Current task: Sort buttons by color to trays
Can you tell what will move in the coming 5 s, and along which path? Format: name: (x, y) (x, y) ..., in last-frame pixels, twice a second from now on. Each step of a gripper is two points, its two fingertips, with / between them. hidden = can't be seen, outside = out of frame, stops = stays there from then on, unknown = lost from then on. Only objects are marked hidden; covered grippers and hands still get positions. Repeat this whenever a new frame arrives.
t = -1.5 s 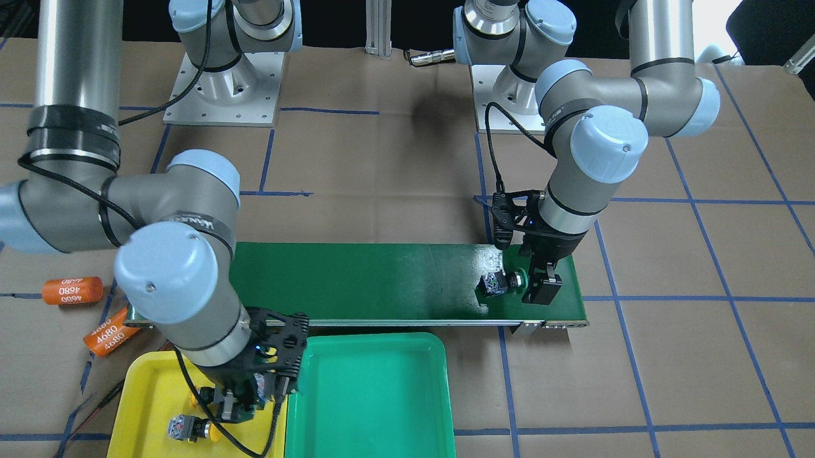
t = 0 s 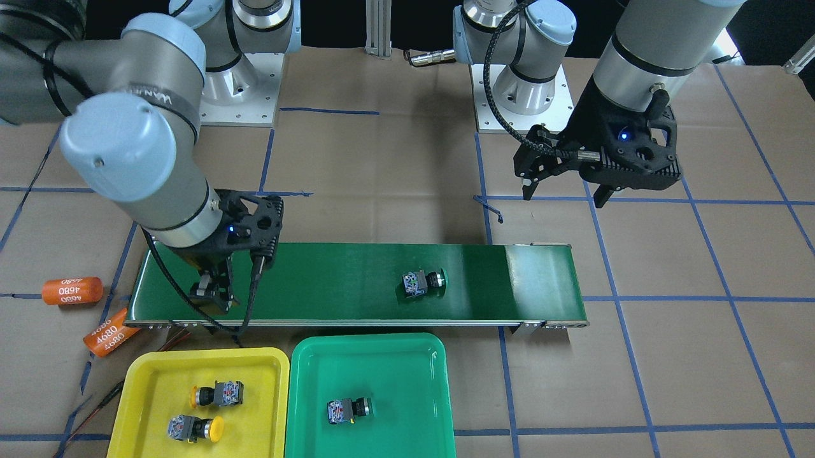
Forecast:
green push button: (423, 282) (401, 282) (376, 282) (345, 281) (317, 280) (293, 282) (264, 290) (252, 310) (239, 330) (246, 379) (283, 418)
robot's right gripper: (246, 242)/(234, 298) (245, 194)/(235, 245) (267, 212)/(259, 262) (314, 243)/(306, 290) (318, 257)/(313, 303) (284, 264)/(281, 305) (256, 275)/(254, 297) (226, 273)/(222, 295) (219, 298)/(213, 323) (255, 378)/(248, 407) (321, 417)/(317, 447)

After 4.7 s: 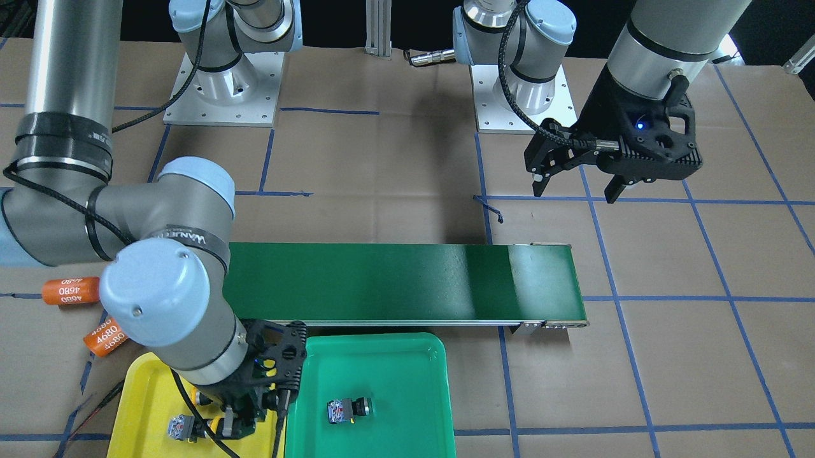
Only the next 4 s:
green push button: (255, 407) (303, 426) (351, 444) (368, 450) stops
robot's right gripper: (283, 403)/(278, 433) (342, 413)/(339, 449) (331, 383)/(325, 449) (280, 289)/(252, 353) (249, 216)/(195, 259) (218, 181)/(151, 191) (201, 178)/(135, 166) (215, 173)/(149, 162) (217, 176)/(151, 166)

